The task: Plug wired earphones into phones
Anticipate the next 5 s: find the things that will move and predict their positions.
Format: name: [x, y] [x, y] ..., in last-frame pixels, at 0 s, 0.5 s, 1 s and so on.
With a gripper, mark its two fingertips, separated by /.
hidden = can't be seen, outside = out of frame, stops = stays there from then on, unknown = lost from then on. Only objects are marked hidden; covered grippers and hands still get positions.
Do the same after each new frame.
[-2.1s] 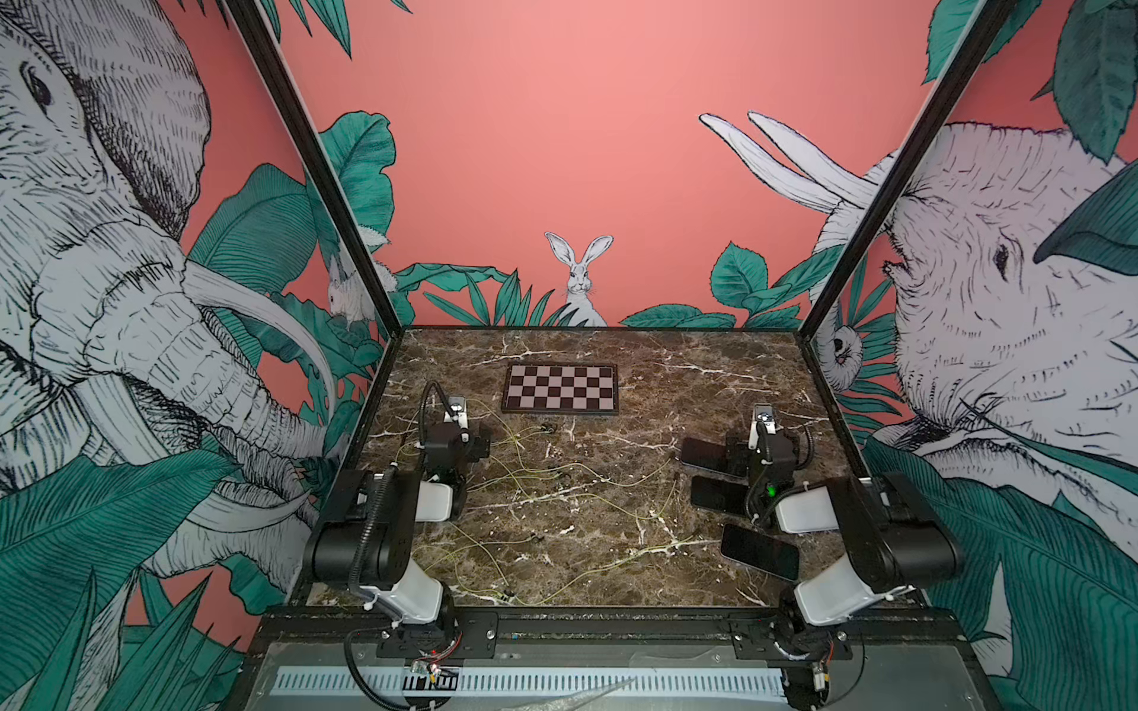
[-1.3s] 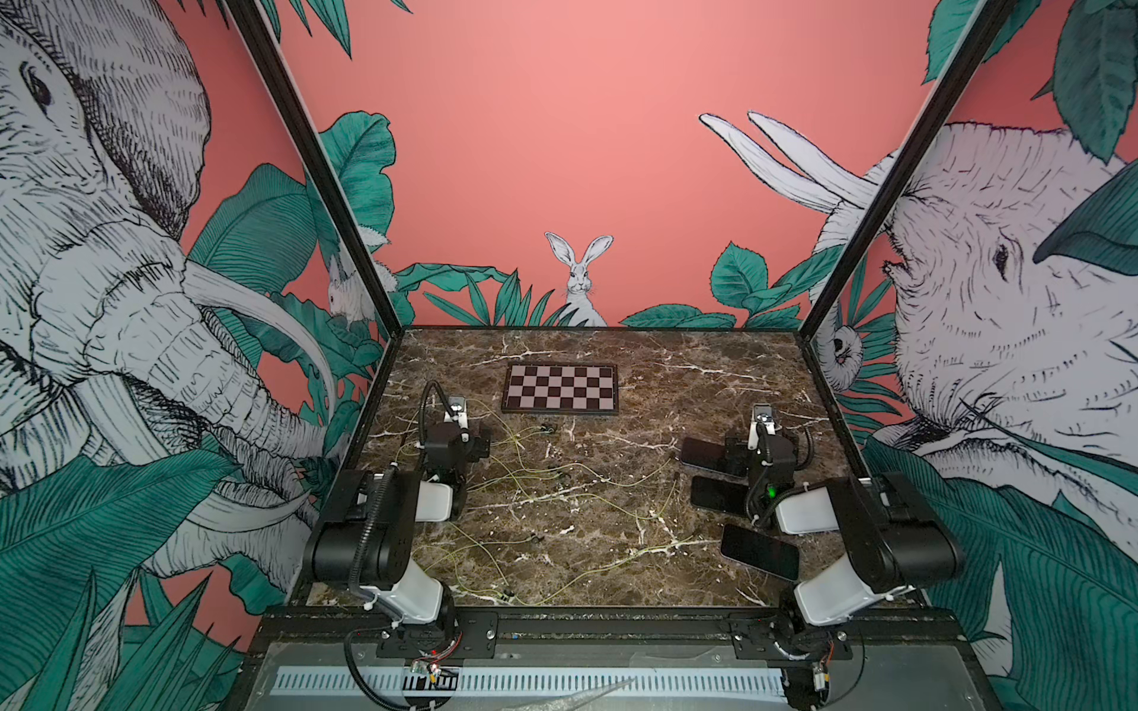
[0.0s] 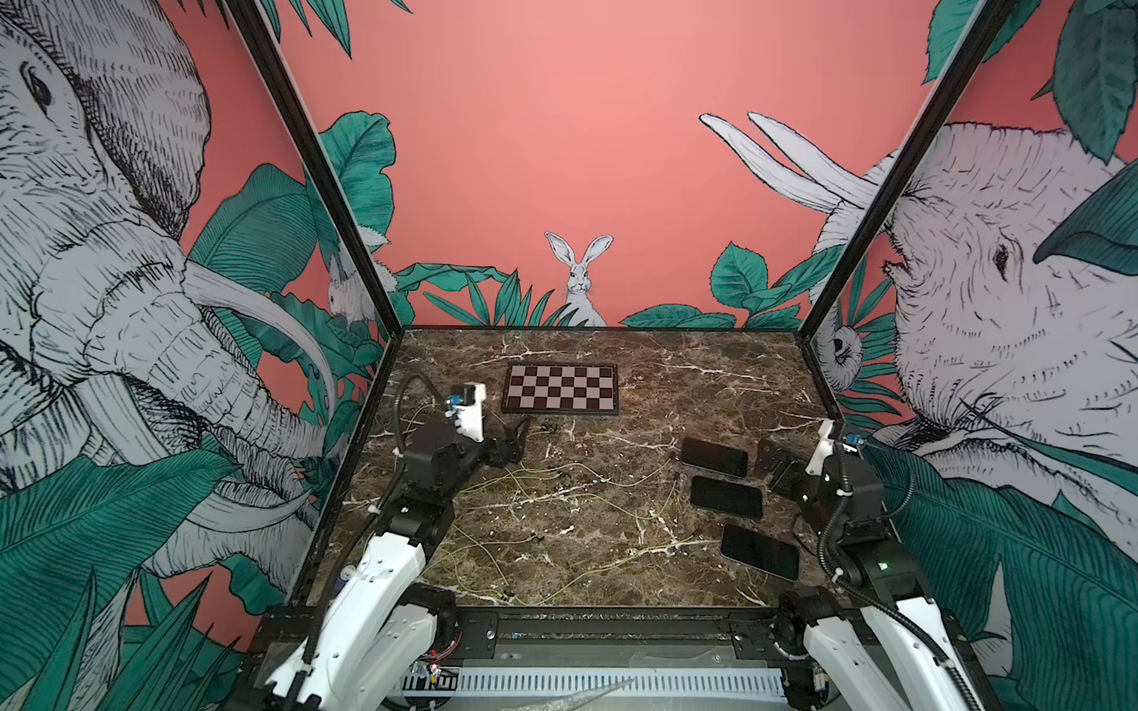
left gripper: [528, 418]/[521, 448] [648, 432]/[630, 461] [682, 440]/[665, 460] [677, 456]/[661, 475] [677, 466]/[664, 481] [678, 466]/[666, 480] [681, 466]/[671, 479] [681, 471]/[672, 483] [673, 467]/[666, 475] [665, 459]/[657, 467] [666, 470]/[658, 477]
right gripper: [763, 443]/[761, 471] [760, 467]/[751, 493] [756, 476]/[747, 503] [753, 476]/[744, 503] [752, 474]/[742, 502] [752, 469]/[741, 498] [751, 461]/[743, 489] [756, 453]/[757, 483] [753, 443]/[760, 478] [728, 433]/[743, 466] [710, 422]/[727, 450]

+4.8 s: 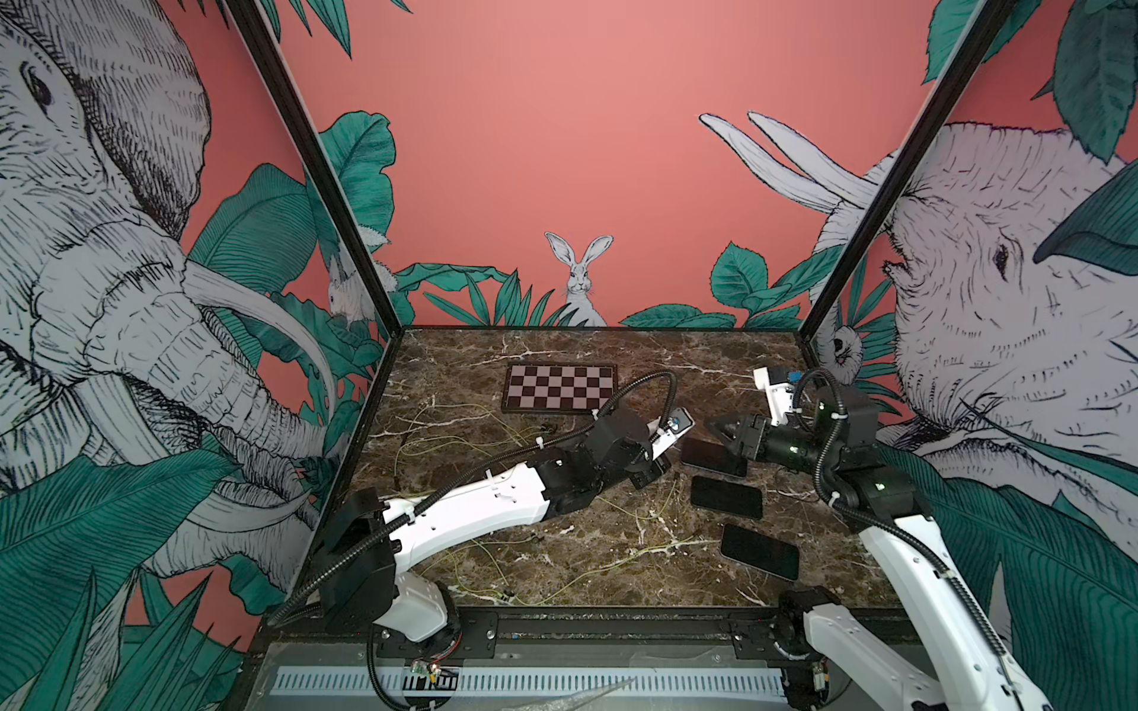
left gripper: [663, 469]/[656, 476] [669, 470]/[662, 477] [675, 471]/[667, 478] [676, 471]/[669, 478] [679, 474]/[671, 481] [676, 482]/[669, 489] [670, 487]/[663, 494] stops
right gripper: [708, 421]/[727, 450] [713, 424]/[726, 451] [719, 426]/[724, 453] [722, 425]/[725, 453] [709, 440]/[720, 465] [700, 455]/[711, 476] [692, 467]/[702, 487] stops

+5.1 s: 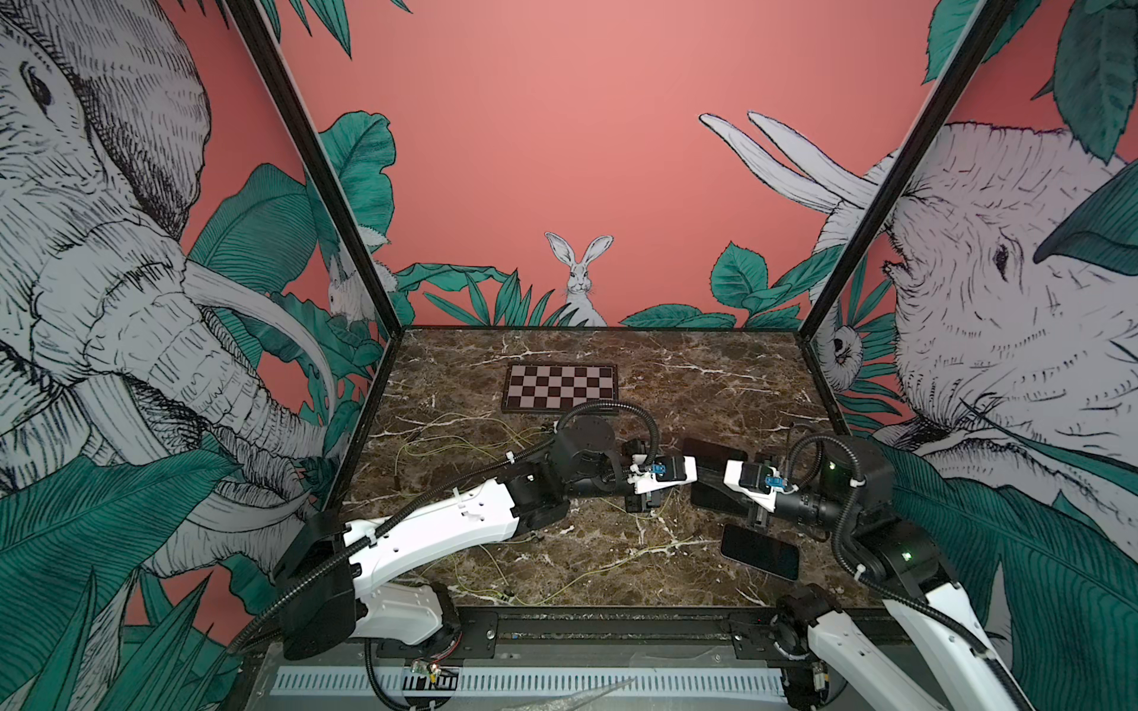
black phone with reddish reflection: [713, 457] [713, 457] [713, 457] [713, 457] [713, 457] [713, 457] [713, 457] [711, 456] [694, 454] [677, 451] [656, 451]
left gripper: [669, 492]/[662, 499] [658, 494]/[651, 501] [639, 469]/[633, 476] [621, 445]/[615, 450] [606, 425]/[601, 431] stops
right gripper: [690, 475]/[701, 494] [686, 476]/[699, 496] [697, 464]/[703, 484] [708, 451]/[708, 472] [716, 441]/[711, 463] [716, 443]/[710, 465] [714, 444]/[709, 467] [709, 444]/[703, 465] [696, 442]/[689, 464] [683, 441]/[676, 462] [662, 441]/[656, 464]

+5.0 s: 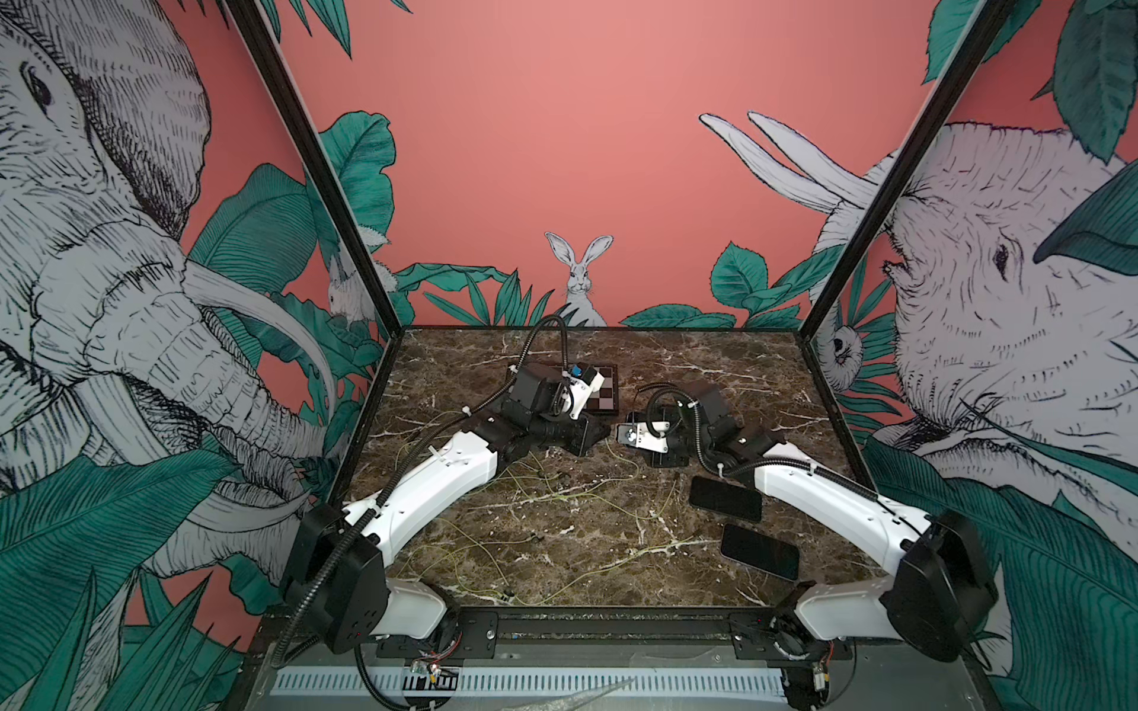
black phone with reddish reflection: [656, 451] [649, 451] [647, 450] [647, 451] [646, 452] [645, 453] [644, 453] [644, 459] [645, 460] [647, 459] [678, 441]
left gripper: [612, 428]/[606, 434] [612, 430]/[606, 435] [612, 430]/[606, 435] [611, 431]/[606, 436] [610, 431]/[605, 437] [610, 432]/[605, 438] [610, 433]/[605, 439] [610, 439]/[605, 444] [612, 441]/[606, 446] [606, 430]/[601, 446] [565, 409]/[561, 430]
right gripper: [662, 441]/[656, 464] [654, 441]/[649, 464] [653, 439]/[647, 462] [652, 440]/[647, 463] [651, 442]/[646, 465] [651, 443]/[645, 466] [649, 443]/[644, 466] [649, 448]/[644, 471] [651, 450]/[645, 473] [653, 448]/[647, 471] [684, 430]/[678, 452]

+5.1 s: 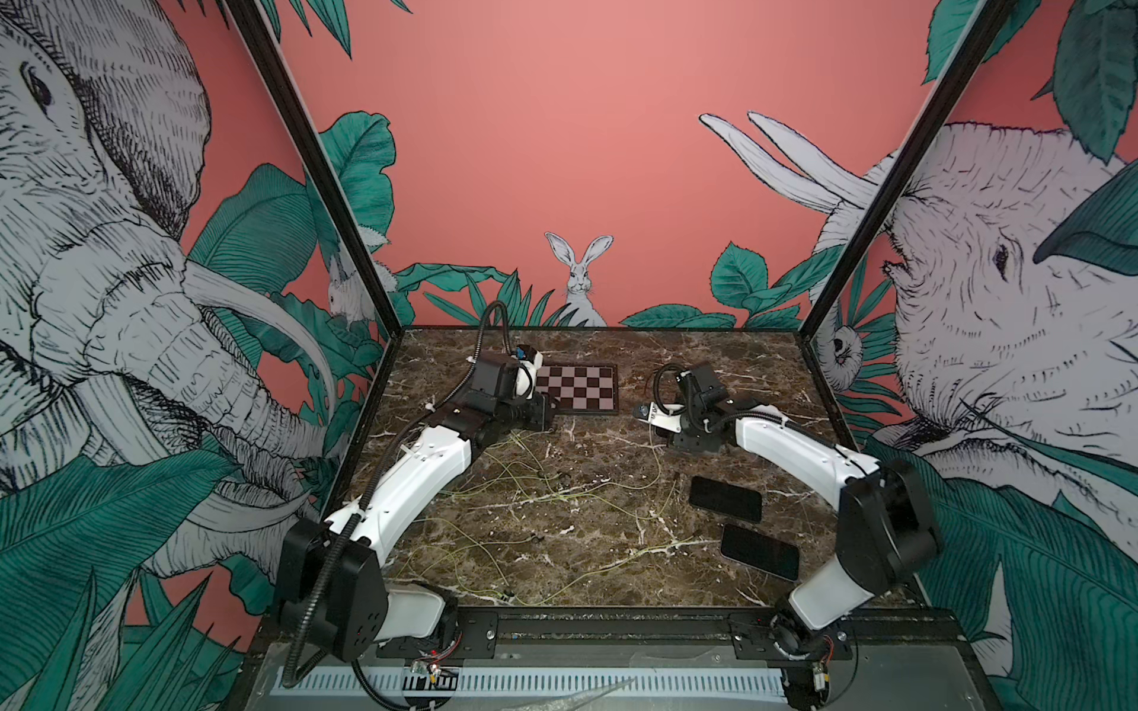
left gripper: [557, 405]/[553, 427] [553, 399]/[549, 423] [556, 403]/[552, 427] [553, 405]/[550, 428] [560, 413]/[554, 436] [582, 428]/[570, 451] [590, 434]/[576, 457] [590, 434]/[576, 457] [590, 434]/[576, 457] [595, 434]/[578, 458] [603, 434]/[583, 459]
right gripper: [690, 427]/[685, 448] [705, 421]/[698, 443] [708, 423]/[700, 446] [715, 424]/[707, 449] [715, 441]/[709, 464] [693, 459]/[687, 477] [683, 467]/[677, 481] [680, 469]/[676, 480] [677, 471]/[676, 478] [671, 460]/[670, 467] [650, 428]/[651, 435]

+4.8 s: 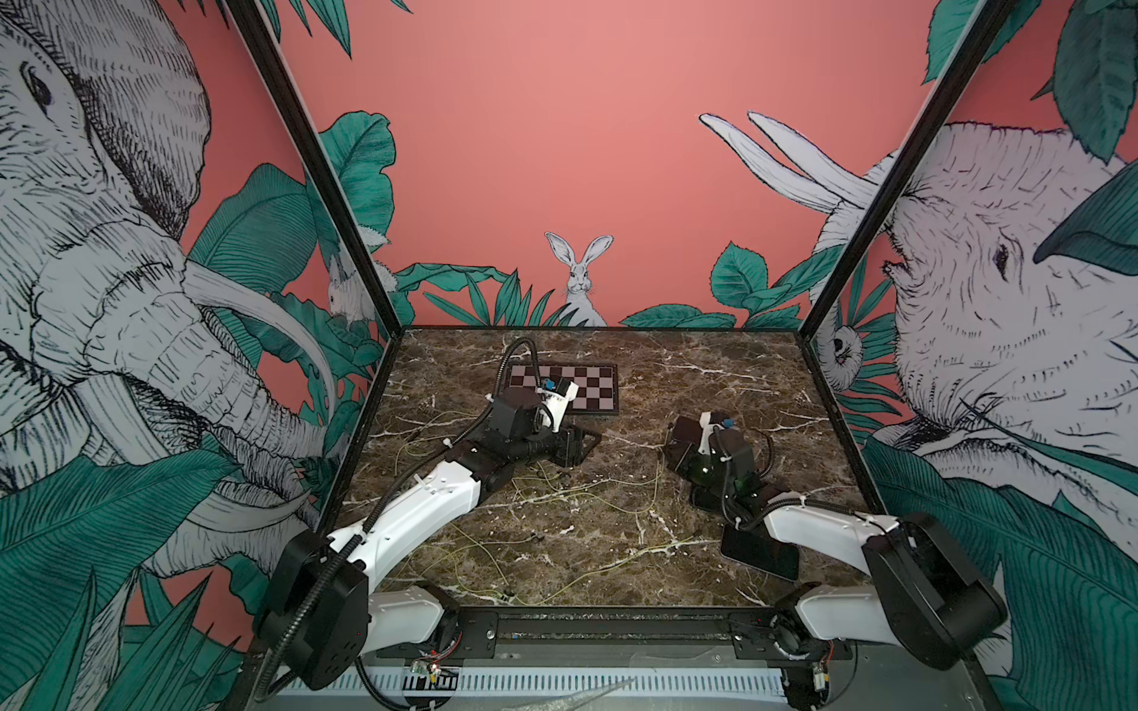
left gripper: [601, 435]/[581, 459] [606, 432]/[585, 460] [608, 418]/[585, 450] [608, 421]/[588, 445] [607, 423]/[599, 433] [605, 422]/[598, 429] [602, 426]/[595, 433] stops
right gripper: [665, 446]/[665, 453] [628, 402]/[629, 409] [613, 409]/[615, 416] [609, 412]/[610, 419] [607, 412]/[610, 421] [635, 444]/[657, 472] [696, 508]/[697, 531] [714, 500]/[707, 524] [714, 494]/[707, 519] stops

